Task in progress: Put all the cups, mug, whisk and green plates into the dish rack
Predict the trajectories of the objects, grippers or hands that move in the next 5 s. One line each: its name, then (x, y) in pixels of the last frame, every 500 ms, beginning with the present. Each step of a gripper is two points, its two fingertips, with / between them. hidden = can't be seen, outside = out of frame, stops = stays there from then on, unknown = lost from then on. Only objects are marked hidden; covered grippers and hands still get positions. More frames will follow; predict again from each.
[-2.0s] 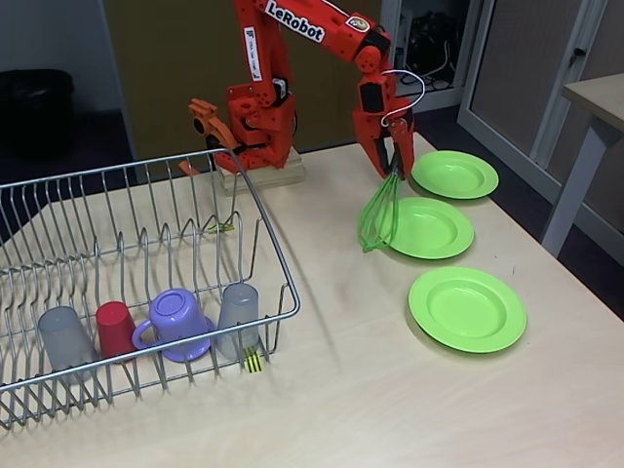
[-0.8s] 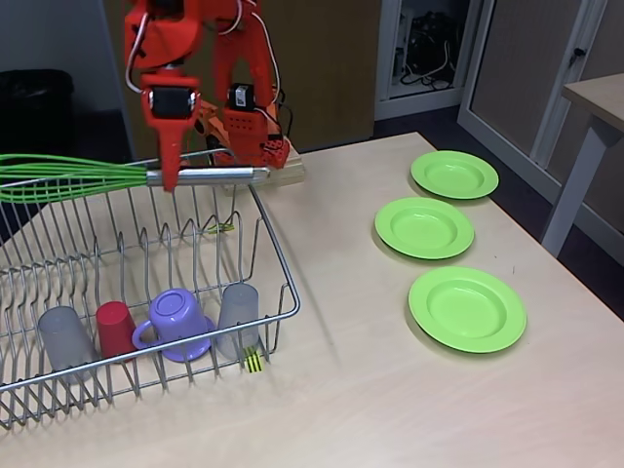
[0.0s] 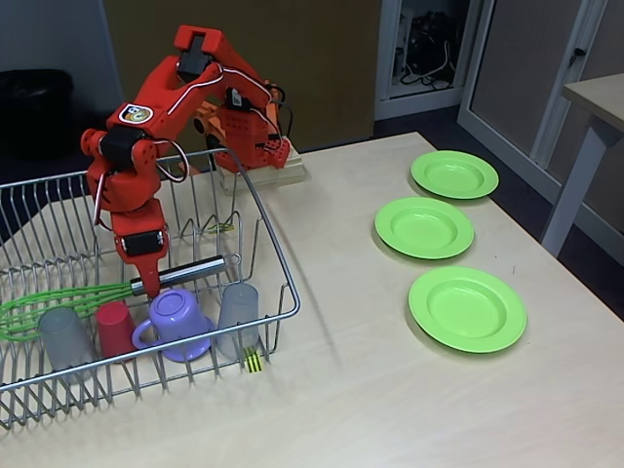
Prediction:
green whisk with metal handle: (113, 292) (117, 332) stops
green plate: (467, 309) (467, 309) (467, 309) (467, 309) (467, 309) (467, 309) (471, 311) (472, 317) (467, 318) (455, 292) (451, 256)
translucent grey cup: (68, 345) (73, 364) stops
red cup: (117, 332) (121, 351) stops
purple mug: (177, 326) (181, 341) stops
gripper: (148, 287)/(149, 292) (159, 290)/(164, 315) (181, 249)/(188, 260) (337, 236)/(348, 239) (384, 259)/(417, 269) (413, 283)/(454, 293) (406, 289)/(438, 302) (406, 305)/(418, 313) (410, 298)/(413, 301) (436, 256)/(436, 257) (446, 218)/(446, 218)

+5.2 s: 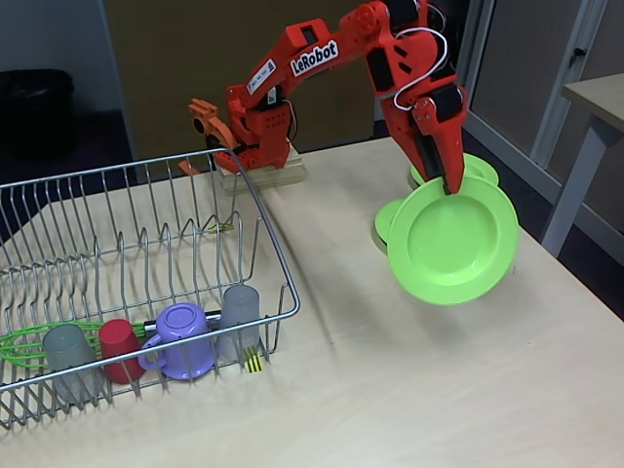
green plate: (452, 240) (366, 206) (229, 209) (134, 216) (125, 214) (115, 200) (116, 213) (112, 234) (109, 255) stops
gripper: (447, 196)/(447, 196) (367, 137)/(367, 137) (190, 161)/(190, 161) (128, 176)/(128, 176) (115, 166)/(115, 166) (121, 156)/(121, 156) (123, 170)/(123, 170) (111, 188)/(111, 188) (120, 223)/(109, 233) (160, 201)/(151, 214) (335, 201)/(332, 218)

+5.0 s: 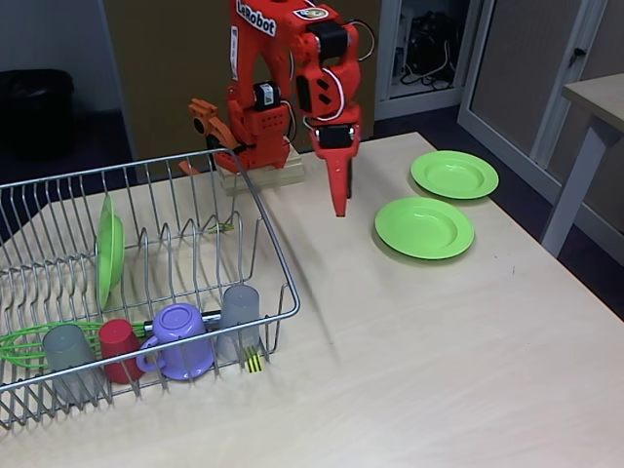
green plate: (424, 228) (424, 228) (426, 229) (436, 232) (438, 231) (419, 220) (395, 208) (402, 213) (409, 202) (362, 168) (215, 184)
gripper: (345, 200)/(341, 218) (414, 222)/(403, 244) (422, 238)/(410, 261) (425, 256)/(415, 271) (421, 258)/(418, 262) (404, 227)/(403, 229) (408, 198)/(408, 199) (413, 186)/(413, 186) (419, 169)/(420, 169) (376, 125)/(376, 125) (222, 142)/(222, 141)

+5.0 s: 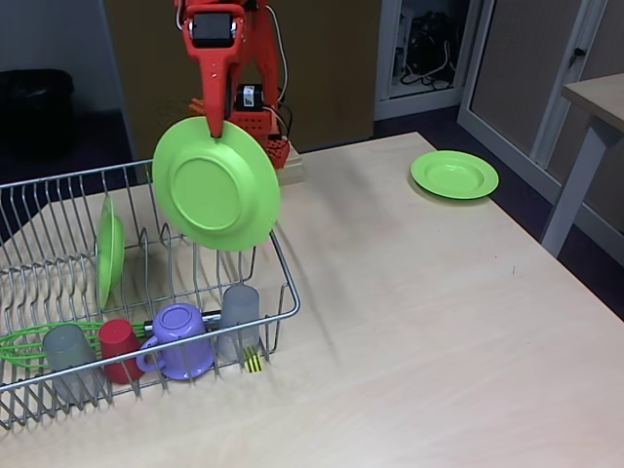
green plate: (215, 184) (167, 210) (150, 211) (149, 226) (148, 242) (142, 244) (147, 247) stops
gripper: (222, 142)/(222, 141) (163, 173)/(163, 173) (145, 175)/(144, 175) (158, 204)/(158, 204) (156, 201)/(156, 201) (144, 210)/(134, 213) (192, 189)/(181, 192) (341, 175)/(341, 180) (414, 180)/(409, 198) (442, 181)/(429, 201) (457, 190)/(441, 208)

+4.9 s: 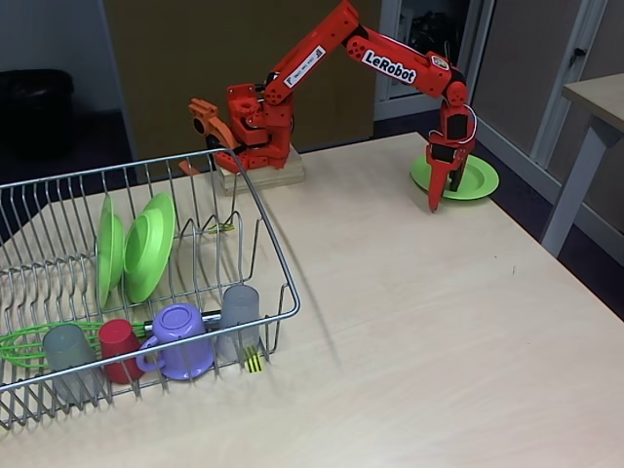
green plate: (454, 175) (460, 178) (440, 175) (422, 179) (388, 180) (331, 175) (273, 170) (229, 175) (203, 195) (195, 210) (191, 226)
gripper: (457, 189)/(441, 208) (451, 193)/(446, 199) (435, 185)/(434, 187) (421, 165)/(421, 165) (406, 160)/(406, 160) (392, 134)/(392, 134) (305, 91)/(305, 91) (221, 145)/(221, 145) (195, 162)/(195, 162) (189, 176)/(189, 176) (199, 193)/(199, 193)

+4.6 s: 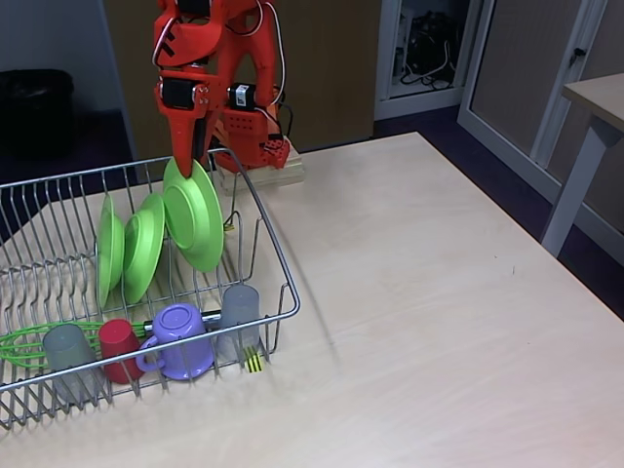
green plate: (193, 214) (190, 229) (189, 241) stops
gripper: (191, 177)/(191, 177) (200, 197)/(200, 197) (208, 201)/(198, 205) (253, 173)/(252, 171) (337, 195)/(337, 195) (324, 210)/(324, 210) (314, 203)/(314, 203) (329, 191)/(329, 191) (344, 176)/(344, 176) stops

